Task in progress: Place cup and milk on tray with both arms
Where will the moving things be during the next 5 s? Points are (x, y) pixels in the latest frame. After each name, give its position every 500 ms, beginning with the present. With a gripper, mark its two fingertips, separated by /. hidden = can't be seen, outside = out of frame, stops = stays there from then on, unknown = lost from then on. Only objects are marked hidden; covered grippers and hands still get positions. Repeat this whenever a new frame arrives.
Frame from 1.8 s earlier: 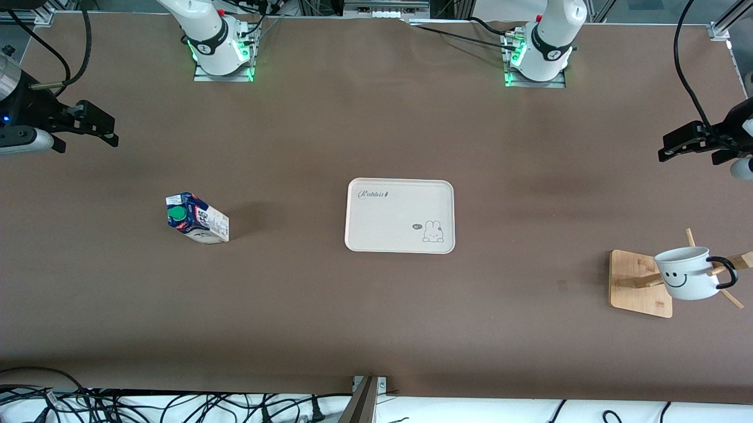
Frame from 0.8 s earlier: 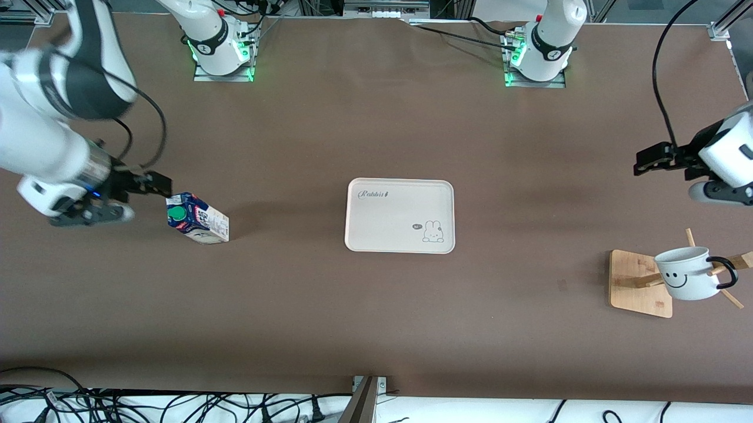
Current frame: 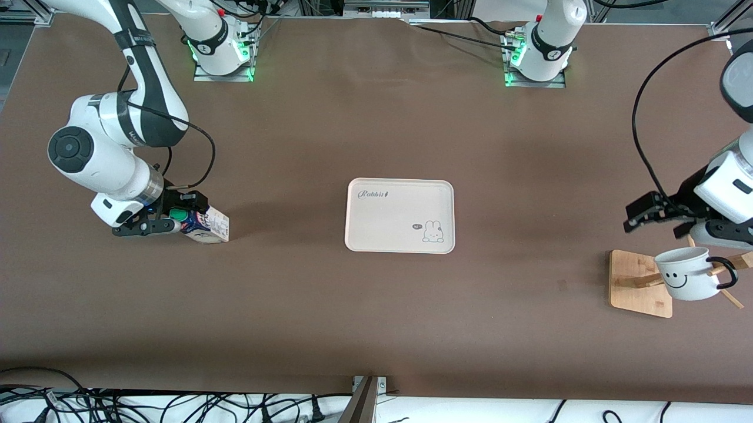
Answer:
blue and white milk carton: (198, 219) (237, 217) (286, 214) (349, 208) (368, 207) stops
robot's left gripper: (626, 229)/(672, 235) (624, 266)/(670, 270) (622, 237)/(666, 240) (648, 234)/(683, 231) (641, 233)/(673, 227) (643, 249)/(676, 242) (636, 252)/(669, 244) (637, 254)/(669, 245) (644, 270)/(677, 260) (649, 275)/(681, 265) (661, 280)/(694, 268)
robot's right gripper: (171, 213)/(202, 210) (190, 214)/(205, 213) (304, 196)/(319, 195) (360, 198)/(374, 198) (354, 203)/(379, 203) (321, 211)/(360, 214) (198, 202)/(243, 200) (119, 182)/(166, 176) (79, 157)/(125, 151) (91, 154)/(137, 148) (86, 156)/(133, 150)

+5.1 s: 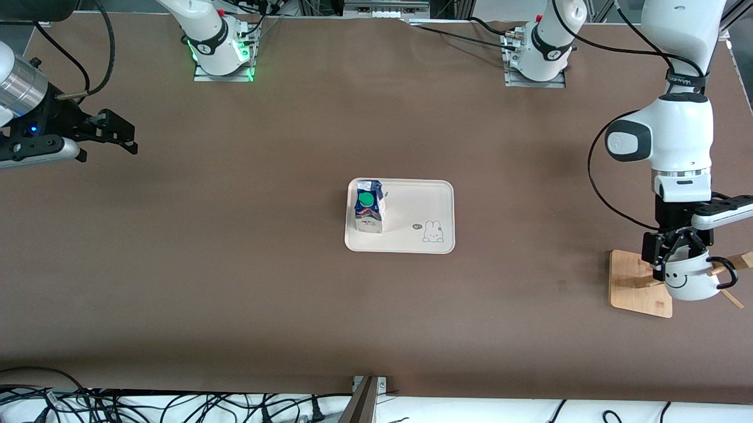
white smiley mug: (692, 274) (694, 275) (696, 277) (692, 277) (686, 277) (679, 277) (654, 262) (619, 237) (579, 212) (536, 199) (498, 206)
robot's left gripper: (661, 281)/(693, 269) (662, 283)/(695, 272) (665, 286)/(699, 274) (669, 287)/(682, 283) (672, 284)/(674, 284) (654, 284)/(656, 283) (639, 268)/(641, 268) (590, 225)/(593, 226) (563, 201)/(566, 201) (513, 188)/(515, 189) (475, 194)/(477, 195)
robot's right gripper: (87, 157)/(133, 150) (85, 161)/(131, 155) (77, 157)/(123, 153) (78, 161)/(124, 156) (74, 161)/(120, 157) (52, 157)/(99, 156) stops

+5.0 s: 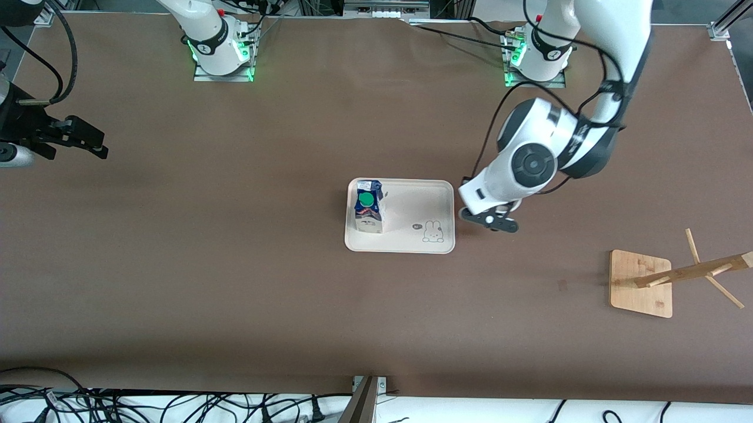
white smiley mug: (498, 206) hidden hidden hidden hidden (435, 210) stops
robot's left gripper: (479, 194)/(481, 194) (437, 200)/(439, 201) (419, 200)/(421, 201) (417, 206)/(419, 206) (411, 204)/(421, 207) (396, 195)/(427, 201) (436, 180)/(473, 184) (549, 190)/(592, 187) (629, 192)/(671, 187) (637, 171)/(682, 166) (645, 176)/(689, 170)

